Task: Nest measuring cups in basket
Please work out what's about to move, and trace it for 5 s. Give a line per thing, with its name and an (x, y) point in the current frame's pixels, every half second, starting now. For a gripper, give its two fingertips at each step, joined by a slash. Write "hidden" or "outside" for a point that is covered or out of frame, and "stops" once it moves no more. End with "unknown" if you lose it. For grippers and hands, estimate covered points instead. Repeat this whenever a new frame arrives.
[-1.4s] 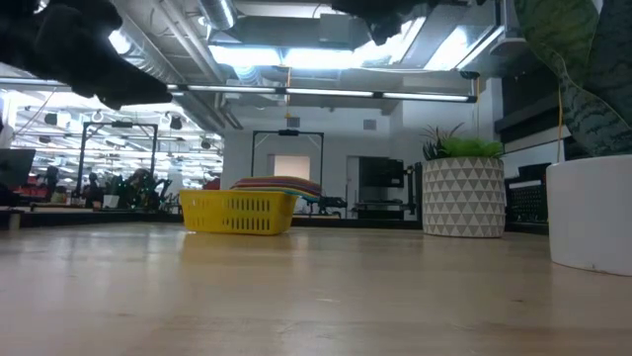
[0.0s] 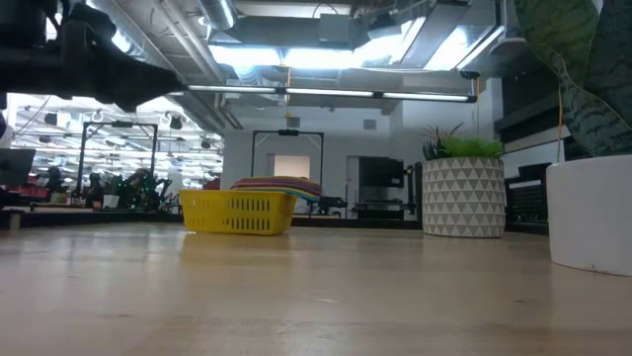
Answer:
robot's left gripper: (182, 86)/(178, 80) (178, 75)/(173, 67) (178, 79)/(172, 71) (178, 79)/(172, 71) (178, 86)/(172, 77) stops
robot's right gripper: outside outside outside (580, 10)/(562, 21) (564, 51)/(547, 60) (530, 80)/(519, 86) stops

